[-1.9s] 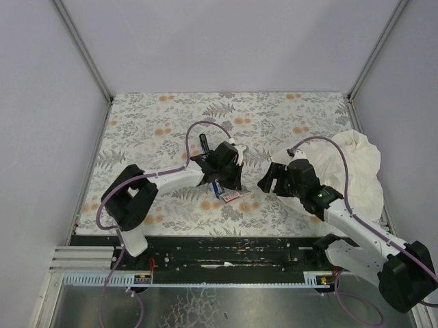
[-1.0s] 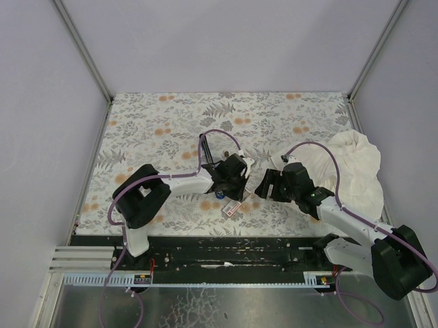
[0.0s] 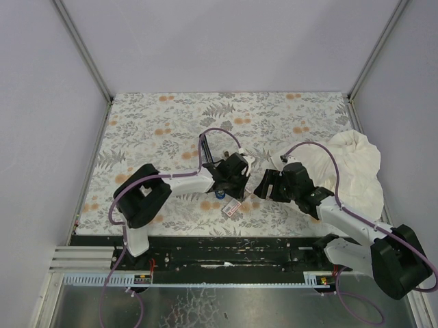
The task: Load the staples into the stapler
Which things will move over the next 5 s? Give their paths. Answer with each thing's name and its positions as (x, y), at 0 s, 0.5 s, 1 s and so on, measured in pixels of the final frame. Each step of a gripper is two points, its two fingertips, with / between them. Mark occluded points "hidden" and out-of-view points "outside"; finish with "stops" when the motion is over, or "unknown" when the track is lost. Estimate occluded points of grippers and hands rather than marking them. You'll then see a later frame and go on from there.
red and white staple box: (237, 204) (237, 198) (235, 204) (236, 211) (237, 214) (237, 215) (235, 217) stops
silver staple strip: hidden hidden (245, 203) (244, 204) (243, 204) (244, 204) (246, 204) (254, 196) (261, 200) (262, 204) (262, 205)
robot's left gripper: (242, 195)/(242, 195) (247, 188)/(247, 188) (243, 194)/(244, 194) (243, 201)/(243, 201) (246, 201)/(246, 201) (246, 202)/(246, 202) (246, 201)/(247, 201) (237, 198)/(241, 198) (208, 158)/(225, 159) (194, 153)/(212, 154) (189, 155)/(208, 156)
robot's right gripper: (255, 191)/(270, 194) (252, 188)/(267, 190) (249, 190)/(261, 193) (245, 197)/(252, 198) (242, 199)/(245, 200) (243, 200)/(244, 200) (245, 199)/(246, 199) (251, 195)/(253, 195) (264, 195)/(267, 195) (261, 202)/(264, 201) (258, 203)/(265, 202)

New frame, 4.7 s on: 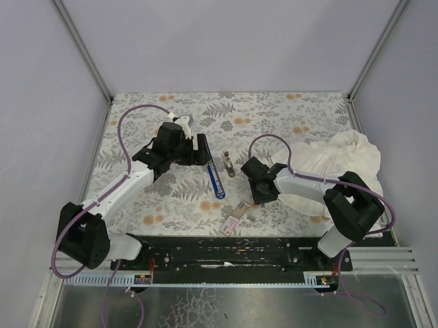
silver staple strip: (262, 204) (261, 205) (249, 198) (226, 187) (219, 188) stops
robot's left gripper: (190, 156)/(209, 157) (189, 156)/(208, 156) (180, 148)/(198, 144) (164, 143)/(184, 137) (160, 142)/(180, 135) (159, 142)/(179, 135) (159, 142)/(179, 135) (160, 143)/(180, 136) stops
robot's right gripper: (259, 203)/(267, 201) (259, 203)/(262, 202) (253, 196)/(256, 195) (223, 182)/(226, 181) (219, 182)/(221, 182) stops

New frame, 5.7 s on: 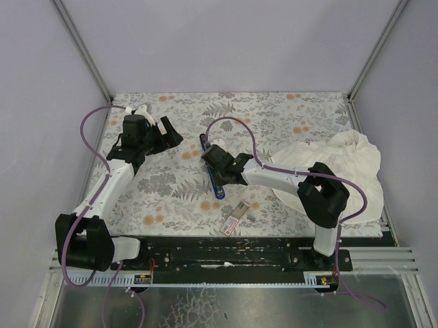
silver staple strip: (251, 218) (251, 218) (251, 218) hidden hidden hidden hidden (236, 190) (229, 182) stops
robot's left gripper: (162, 144)/(181, 137) (162, 144)/(181, 137) (162, 144)/(181, 137) (165, 146)/(183, 140) (165, 146)/(184, 140) (166, 147)/(184, 140) (179, 150)/(197, 146) (216, 175)/(226, 174) (232, 185)/(234, 185) stops
robot's right gripper: (217, 181)/(219, 180) (217, 182)/(220, 181) (213, 186)/(225, 181) (241, 200)/(252, 196) (248, 218)/(257, 212) (249, 218)/(253, 214) (244, 212)/(247, 211) (235, 185)/(237, 184) (228, 178)/(228, 178) stops

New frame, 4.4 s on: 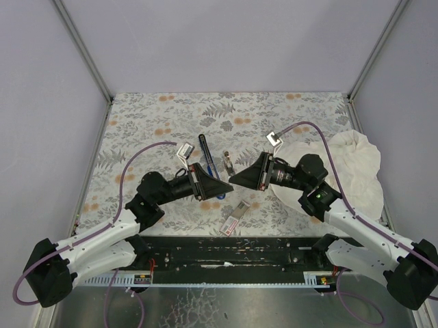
silver staple strip: (230, 182) (230, 183) (234, 190) hidden hidden hidden hidden (255, 226) stops
robot's left gripper: (234, 187)/(235, 187) (234, 186)/(234, 186) (235, 189)/(236, 189) (257, 219)/(259, 219) (256, 226)/(259, 226) (251, 226)/(256, 227) (254, 229)/(260, 230) (234, 192)/(254, 194) (171, 144)/(193, 139) (170, 151)/(192, 147) (168, 150)/(190, 146)
robot's right gripper: (230, 179)/(230, 178) (230, 180)/(230, 179) (232, 184)/(238, 181) (256, 174)/(276, 172) (267, 177)/(288, 176) (274, 181)/(297, 184) (275, 185)/(298, 188) (272, 198)/(290, 199) (253, 218)/(267, 217) (251, 221)/(259, 220) (252, 223)/(257, 222)

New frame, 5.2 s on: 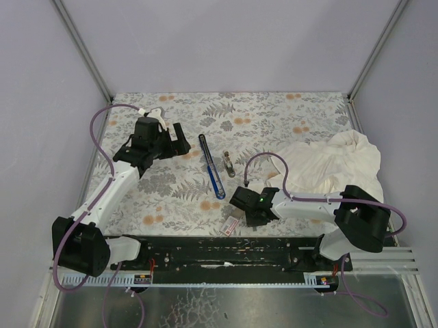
robot's left gripper: (167, 150)/(189, 146) (166, 151)/(188, 146) (165, 151)/(187, 146) (163, 151)/(185, 145) (162, 150)/(184, 144) (162, 150)/(183, 144) (162, 149)/(183, 143) (162, 149)/(182, 143) (165, 151)/(185, 145) (210, 174)/(226, 177) (232, 204)/(242, 206)
robot's right gripper: (253, 223)/(256, 223) (242, 203)/(245, 203) (221, 174)/(224, 174) (216, 169)/(218, 168) (213, 168)/(215, 168) (214, 170)/(216, 170) (214, 171)/(216, 171) (211, 173)/(220, 170) (223, 174)/(236, 170) (260, 197)/(270, 197) (264, 197)/(273, 198)

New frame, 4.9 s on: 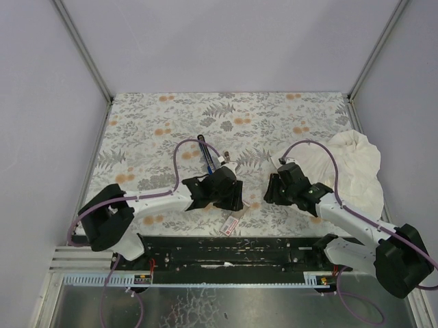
robot's left gripper: (232, 204)/(242, 206) (237, 205)/(244, 207) (237, 206)/(245, 207) (237, 208)/(244, 209) (236, 208)/(243, 209) (236, 205)/(242, 207) (237, 202)/(244, 204) (240, 202)/(244, 203) (241, 202)/(243, 203) (238, 209)/(240, 210) (238, 200)/(240, 200)
robot's right gripper: (265, 198)/(274, 199) (257, 200)/(263, 200) (249, 200)/(254, 200) (248, 204)/(252, 204) (249, 204)/(249, 204) (249, 205)/(249, 205) (248, 205)/(248, 205) (248, 205)/(248, 205) (248, 204)/(249, 204) (248, 194)/(260, 194) (245, 191)/(258, 190)

